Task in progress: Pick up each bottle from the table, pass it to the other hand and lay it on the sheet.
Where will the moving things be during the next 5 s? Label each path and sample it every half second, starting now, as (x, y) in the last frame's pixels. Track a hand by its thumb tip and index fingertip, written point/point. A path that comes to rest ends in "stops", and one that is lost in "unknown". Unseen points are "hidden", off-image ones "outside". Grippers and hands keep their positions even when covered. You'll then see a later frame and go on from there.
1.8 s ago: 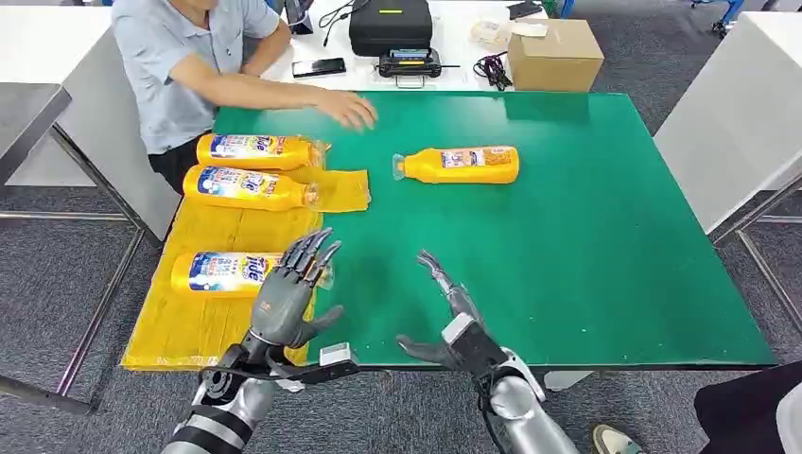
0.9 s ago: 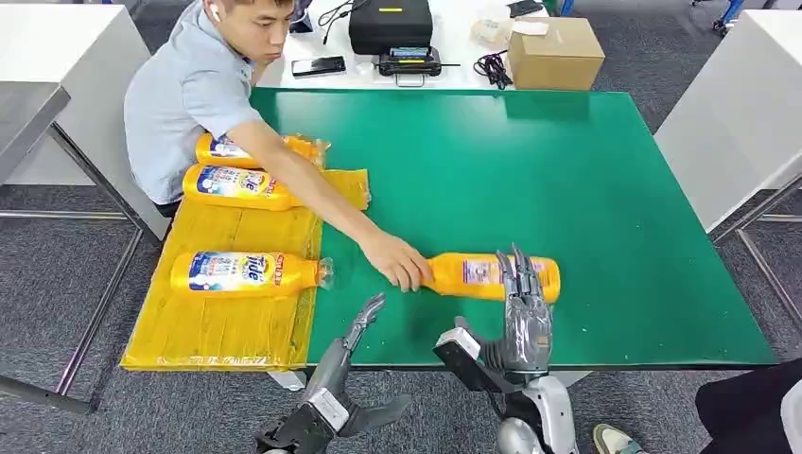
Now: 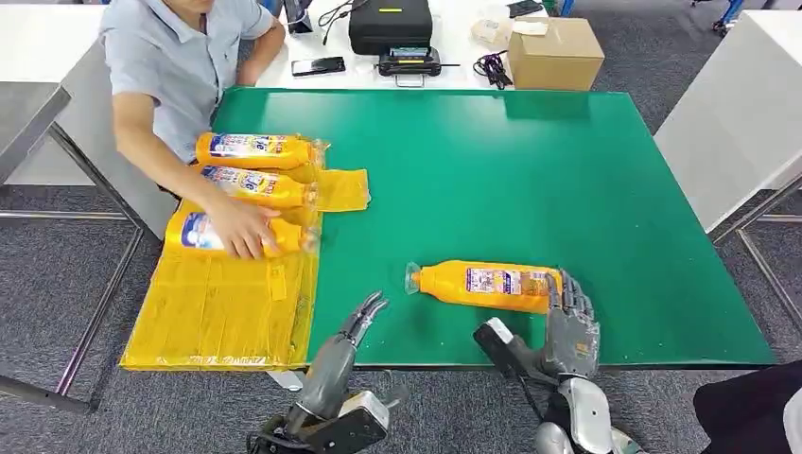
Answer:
orange detergent bottle: (490, 285) (490, 285) (490, 285) (490, 285) (488, 284) (486, 282) (485, 272) (464, 272) (440, 275) (390, 272) (374, 270)
orange detergent bottle: (238, 233) (247, 209) stops
left robot hand: (401, 399)/(387, 302) (406, 388)/(387, 295) (409, 385)/(395, 294) (412, 382)/(399, 293) (413, 380)/(406, 290) (415, 380)/(409, 289) (412, 379)/(407, 287) (410, 354)/(378, 258) (387, 336)/(350, 266) (396, 319)/(352, 265) (393, 303)/(340, 260)
right robot hand: (511, 339)/(549, 275) (525, 327)/(560, 265) (519, 317)/(551, 257) (514, 313)/(545, 253) (506, 310)/(534, 255) (504, 309)/(529, 257) (511, 309)/(530, 260) (489, 317)/(504, 270) (456, 327)/(475, 273) (418, 324)/(432, 264) (394, 325)/(410, 267)
human hand (left in image): (279, 214)/(276, 247) (284, 187)/(286, 216) (313, 111)/(319, 125) (325, 81)/(331, 89) stops

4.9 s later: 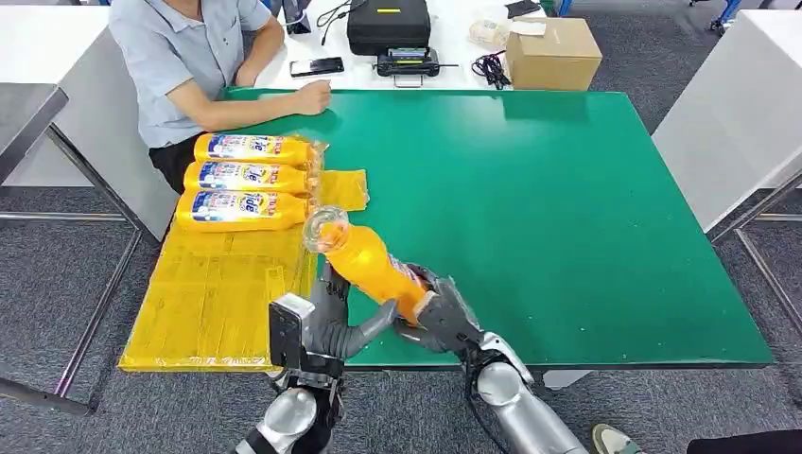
orange detergent bottle: (375, 270) (369, 271) (363, 272) (351, 273) (292, 275) (222, 278) (214, 291) (237, 302) (244, 298) stops
left robot hand: (393, 305)/(342, 260) (390, 293)/(334, 260) (387, 282)/(326, 261) (377, 281)/(311, 261) (327, 287)/(285, 252) (266, 296)/(255, 242) (256, 312)/(257, 258) (279, 326)/(286, 267) (288, 324)/(294, 263) (292, 320)/(296, 257) (310, 324)/(304, 257)
right robot hand: (396, 325)/(411, 266) (387, 328)/(404, 271) (378, 331)/(397, 276) (397, 348)/(416, 278) (429, 356)/(450, 286) (464, 362)/(489, 295) (479, 365)/(504, 292) (485, 362)/(509, 286) (488, 358)/(511, 282) (490, 355)/(511, 280) (490, 350)/(519, 277)

